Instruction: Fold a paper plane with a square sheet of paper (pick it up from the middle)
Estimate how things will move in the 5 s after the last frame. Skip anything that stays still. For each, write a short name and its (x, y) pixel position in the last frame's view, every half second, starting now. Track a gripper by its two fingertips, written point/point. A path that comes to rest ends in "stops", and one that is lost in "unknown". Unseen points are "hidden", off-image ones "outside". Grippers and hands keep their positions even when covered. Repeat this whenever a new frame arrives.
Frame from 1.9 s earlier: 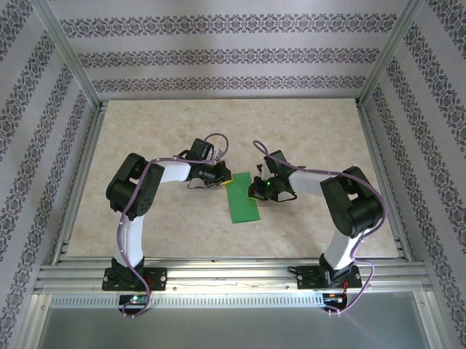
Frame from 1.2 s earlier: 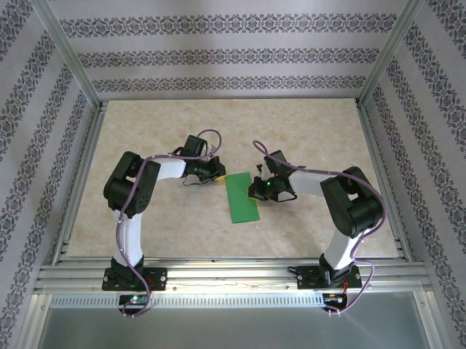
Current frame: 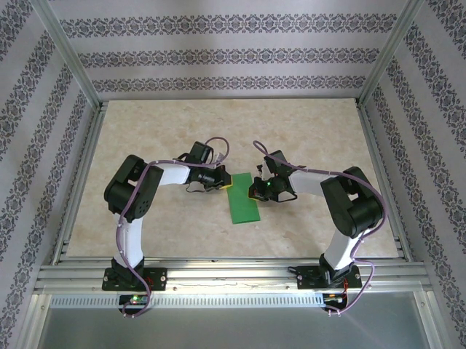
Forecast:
robot's left gripper: (231, 184)/(231, 184) (225, 171)/(225, 171) (233, 176)/(234, 176) (233, 202)/(233, 202) (233, 203)/(233, 203) (238, 197)/(238, 197) (238, 176)/(239, 176) (234, 180)/(235, 179) stops
robot's right gripper: (250, 197)/(250, 197) (250, 197)/(250, 197) (250, 197)/(250, 197) (250, 197)/(250, 197) (250, 197)/(250, 197) (249, 197)/(251, 197) (264, 195)/(269, 198) (260, 206)/(265, 209) (257, 212)/(263, 217) (254, 213)/(261, 218) (250, 207)/(256, 212)

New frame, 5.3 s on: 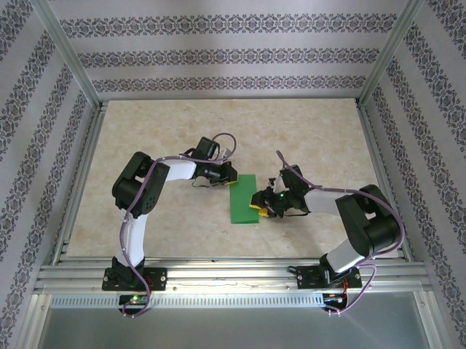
robot's left gripper: (237, 180)/(237, 180) (234, 169)/(241, 167) (244, 207)/(253, 215) (246, 213)/(254, 226) (247, 208)/(254, 221) (249, 212)/(251, 216) (250, 212)/(250, 212) (249, 209)/(249, 209) (249, 207)/(249, 207) (248, 207)/(248, 207) (244, 206)/(244, 206)
robot's right gripper: (250, 205)/(255, 210) (250, 200)/(253, 203) (250, 199)/(253, 202) (250, 199)/(253, 202) (250, 199)/(253, 202) (251, 198)/(253, 202) (257, 193)/(261, 198) (268, 194)/(271, 198) (258, 210)/(258, 210) stops

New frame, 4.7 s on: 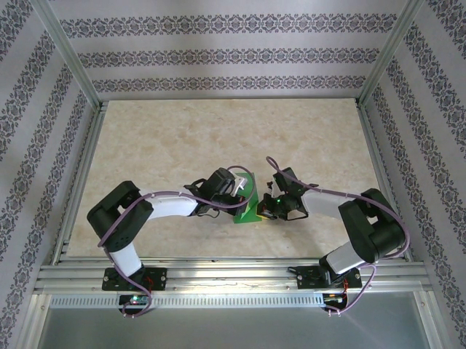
robot's left gripper: (246, 206)/(246, 206) (241, 205)/(241, 205) (239, 203)/(239, 203) stops
robot's right gripper: (258, 214)/(258, 214) (258, 214)/(258, 214) (258, 214)/(258, 214) (258, 214)/(258, 214) (258, 214)/(258, 214) (258, 214)/(258, 214) (258, 214)/(258, 214) (258, 214)/(258, 214) (251, 201)/(251, 201) (244, 200)/(244, 200) (245, 204)/(245, 204)

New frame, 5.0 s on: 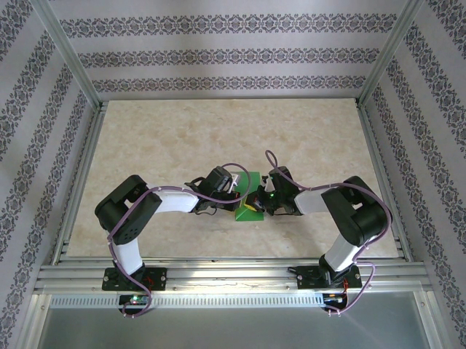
robot's left gripper: (239, 202)/(239, 202) (239, 202)/(239, 202) (239, 202)/(239, 202) (239, 202)/(239, 202) (239, 201)/(239, 201) (239, 201)/(239, 201) (239, 201)/(239, 201) (239, 201)/(239, 201) (233, 198)/(239, 199) (248, 205)/(248, 205) (251, 211)/(251, 211)
robot's right gripper: (245, 204)/(245, 204) (249, 199)/(249, 199) (252, 200)/(252, 200) (253, 191)/(253, 191) (256, 195)/(256, 195) (264, 190)/(264, 190) (253, 191)/(253, 191) (250, 200)/(250, 200) stops

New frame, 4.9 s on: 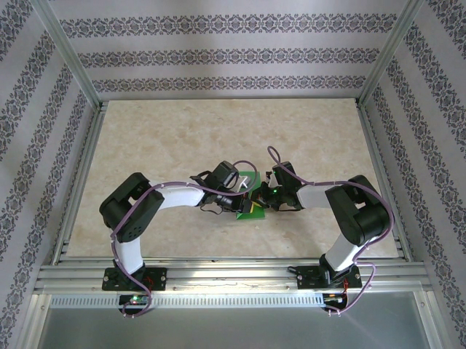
green folded paper: (249, 196) (249, 196) (249, 196) (249, 196) (249, 196) (249, 196) (249, 196) (250, 196) (251, 195) (255, 192) (257, 190)
robot's left gripper: (252, 210)/(252, 210) (250, 212)/(250, 212) (246, 217)/(246, 217) (242, 220)/(242, 220) (244, 211)/(244, 211) (246, 209)/(246, 209) (243, 212)/(243, 212) (243, 213)/(243, 213) (243, 213)/(243, 213) (242, 213)/(242, 213) (242, 205)/(242, 205)
robot's right gripper: (251, 200)/(251, 200) (251, 200)/(251, 200) (251, 200)/(251, 200) (251, 200)/(251, 200) (251, 200)/(251, 200) (251, 200)/(251, 200) (253, 199)/(253, 199) (246, 206)/(246, 206) (255, 199)/(255, 199) (265, 191)/(265, 191) (265, 192)/(265, 192)

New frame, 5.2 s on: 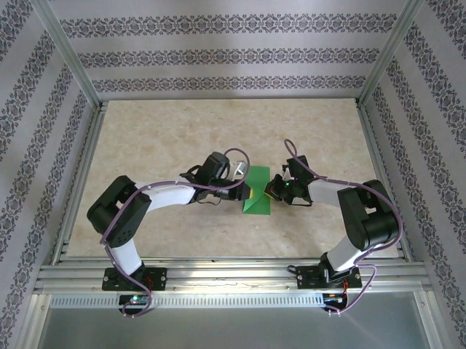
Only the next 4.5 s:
robot's left gripper: (251, 195)/(251, 195) (255, 196)/(255, 196) (253, 198)/(253, 198) (253, 199)/(253, 199) (253, 199)/(253, 199) (253, 199)/(253, 199) (254, 199)/(254, 199) (254, 196)/(254, 196) (261, 200)/(261, 200) (259, 205)/(259, 205)
robot's right gripper: (265, 192)/(265, 192) (265, 191)/(265, 191) (263, 188)/(263, 189) (258, 192)/(258, 192) (264, 190)/(264, 190) (272, 184)/(272, 185) (263, 192)/(263, 192) stops

